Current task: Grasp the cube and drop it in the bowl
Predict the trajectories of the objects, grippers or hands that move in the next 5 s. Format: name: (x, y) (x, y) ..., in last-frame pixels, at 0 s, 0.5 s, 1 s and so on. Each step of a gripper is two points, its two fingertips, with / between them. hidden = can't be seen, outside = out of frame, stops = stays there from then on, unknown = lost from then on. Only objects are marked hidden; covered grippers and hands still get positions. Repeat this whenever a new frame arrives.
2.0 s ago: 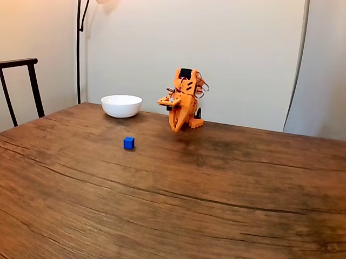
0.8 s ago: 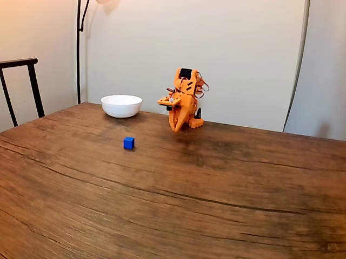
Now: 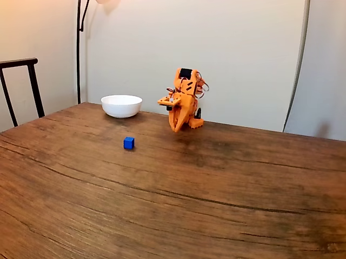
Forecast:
gripper: (174, 128)/(174, 128) (174, 128)/(174, 128) (174, 128)/(174, 128) (174, 128)/(174, 128) (172, 125)/(172, 125) (157, 101)/(157, 101) (148, 92)/(148, 92) (149, 75)/(149, 75) (144, 51)/(144, 51) (124, 74)/(124, 74) (125, 99)/(119, 103)

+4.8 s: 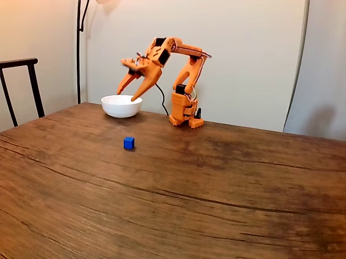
gripper: (122, 91)/(119, 94) (130, 108)/(119, 111) (134, 122)/(117, 122) (132, 116)/(117, 116) (126, 124)/(116, 120) (126, 138)/(118, 131) (132, 150)/(123, 142) (132, 155)/(124, 147) stops

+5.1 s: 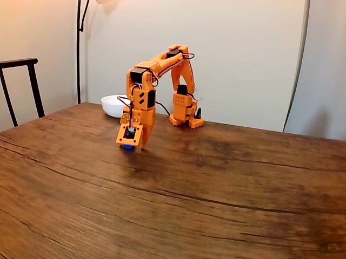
blue cube: (129, 143) (131, 144) (132, 144) (132, 135) (122, 100) (118, 81) (121, 84) (120, 96) hidden hidden hidden
gripper: (131, 156)/(126, 148) (129, 155)/(127, 152) (129, 155)/(128, 152) (123, 143)/(122, 140) (113, 104)/(114, 104) (107, 81)/(111, 82) (110, 82)/(114, 84) (110, 91)/(115, 93) (111, 93)/(119, 96) (121, 75)/(124, 77) (143, 61)/(143, 61)

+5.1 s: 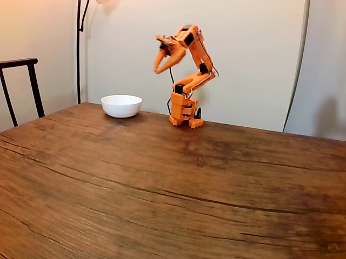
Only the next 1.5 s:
gripper: (150, 61)/(149, 61) (172, 72)/(171, 72) (171, 100)/(171, 100) (171, 125)/(171, 125)

